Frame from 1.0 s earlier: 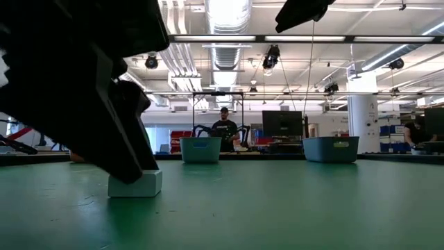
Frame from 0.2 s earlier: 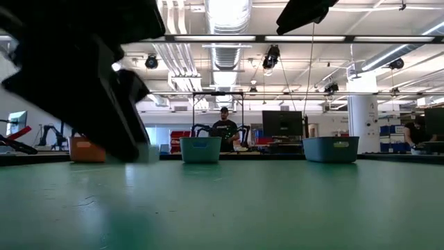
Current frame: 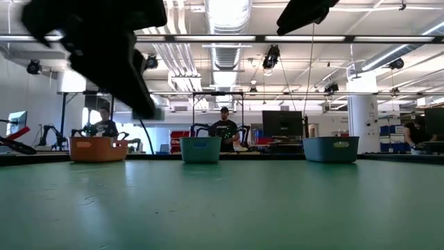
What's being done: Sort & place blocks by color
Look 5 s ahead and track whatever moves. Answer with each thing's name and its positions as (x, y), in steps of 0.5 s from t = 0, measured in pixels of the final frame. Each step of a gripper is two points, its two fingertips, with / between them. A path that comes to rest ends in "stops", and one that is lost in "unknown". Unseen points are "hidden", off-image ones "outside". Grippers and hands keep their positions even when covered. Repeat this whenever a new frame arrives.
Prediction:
pale teal block: (148, 114) (132, 106) hidden hidden hidden hidden hidden hidden hidden hidden hidden
robot's left gripper: (153, 119)/(149, 117) (135, 104)/(141, 104) (104, 127)/(112, 128) (97, 136)/(108, 139) (108, 124)/(118, 126) (127, 87)/(127, 89) (114, 70)/(113, 69) (109, 71)/(109, 71) (110, 69)/(110, 69) (111, 74)/(111, 74) (111, 75)/(111, 75)
robot's right gripper: (279, 26)/(279, 34) (278, 31)/(278, 38) (277, 36)/(277, 43) (277, 37)/(278, 44) (280, 58)/(278, 60) (296, 54)/(292, 57) (325, 38)/(320, 42) (341, 41)/(339, 45) (345, 65)/(342, 67) (344, 71)/(342, 72) (344, 71)/(342, 72)

